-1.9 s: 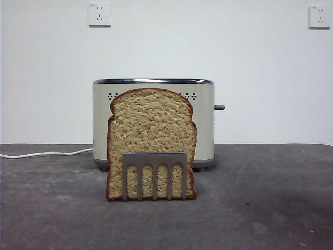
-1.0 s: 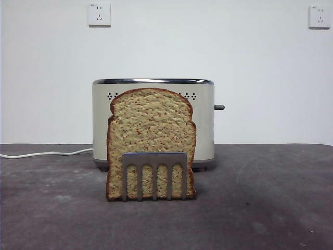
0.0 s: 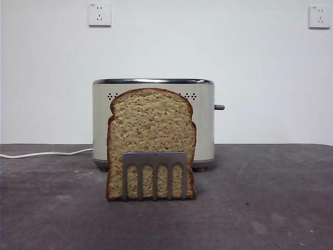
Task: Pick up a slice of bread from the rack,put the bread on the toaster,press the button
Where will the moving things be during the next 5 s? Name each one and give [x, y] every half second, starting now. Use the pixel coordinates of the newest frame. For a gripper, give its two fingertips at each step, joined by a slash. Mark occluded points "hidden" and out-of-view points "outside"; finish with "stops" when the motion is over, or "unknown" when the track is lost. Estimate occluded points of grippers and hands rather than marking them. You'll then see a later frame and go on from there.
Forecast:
slice of bread: [151, 145] [151, 145] [151, 145] [151, 145] [151, 145] [151, 143] [158, 58] [150, 15] [151, 30] [148, 60] [148, 81]
left gripper: outside outside outside [156, 84]/[155, 81] [158, 101]/[157, 100] [158, 103]/[157, 102] [161, 23]/[160, 21] outside [155, 16]/[153, 16] [150, 36]/[150, 36] [154, 43]/[153, 43]

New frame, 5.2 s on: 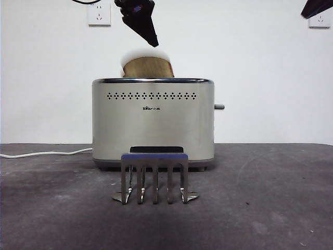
slice of bread: [148, 90] [147, 91] [147, 91] [147, 92] [147, 110] [147, 111] [147, 102] [147, 89] stops
grey toaster lever: [220, 107] [220, 108] [220, 108] [220, 110] [220, 129] [220, 131] [220, 121] [220, 107] stops
left gripper: [156, 46]/[155, 45] [156, 13]/[143, 9] outside outside outside outside outside outside outside outside outside
right gripper: [304, 17]/[302, 15] [262, 40]/[261, 38] [228, 79]/[228, 77] [221, 106]/[221, 104] [216, 125]/[216, 123] [215, 127]/[215, 124] [220, 97]/[220, 95] [227, 56]/[227, 54] outside outside outside

